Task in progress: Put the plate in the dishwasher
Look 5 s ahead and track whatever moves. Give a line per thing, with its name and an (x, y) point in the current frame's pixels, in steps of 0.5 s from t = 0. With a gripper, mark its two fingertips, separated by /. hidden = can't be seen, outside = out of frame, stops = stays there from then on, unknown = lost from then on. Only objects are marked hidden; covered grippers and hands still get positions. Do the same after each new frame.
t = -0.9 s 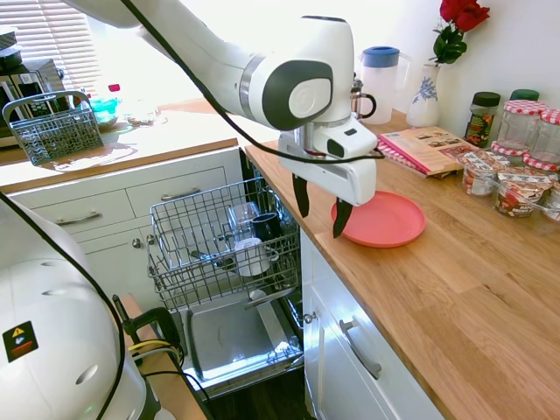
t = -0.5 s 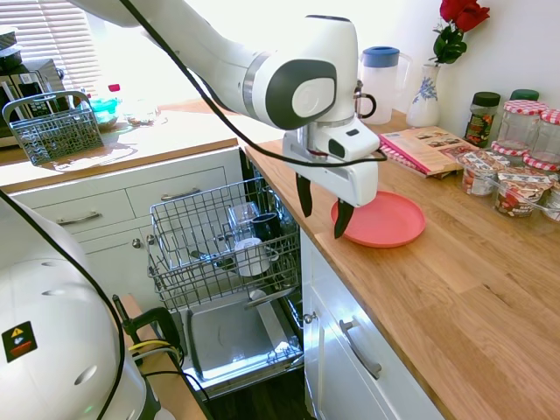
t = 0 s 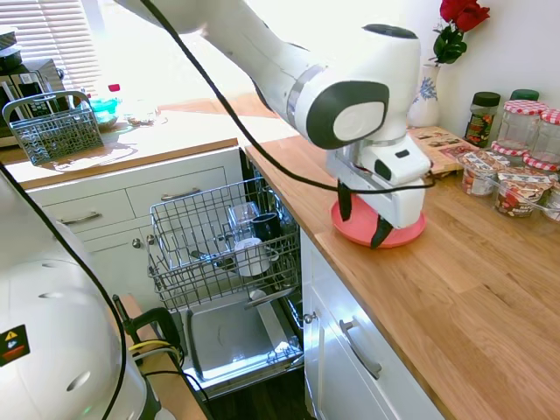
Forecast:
red plastic plate: (378, 219) (378, 219) (372, 215) (365, 210) (359, 206) (353, 155) (280, 107) (226, 166) (186, 208) (190, 222) (185, 234)
robot gripper with black fingers: (345, 220)/(373, 249) (363, 222)/(385, 253) (368, 223)/(384, 247) (373, 224)/(382, 240) (378, 225)/(381, 233) (379, 149)/(383, 151) (298, 84)/(302, 83) (235, 140)/(238, 139) (190, 183)/(193, 181) (193, 198)/(197, 196) (177, 215)/(180, 213)

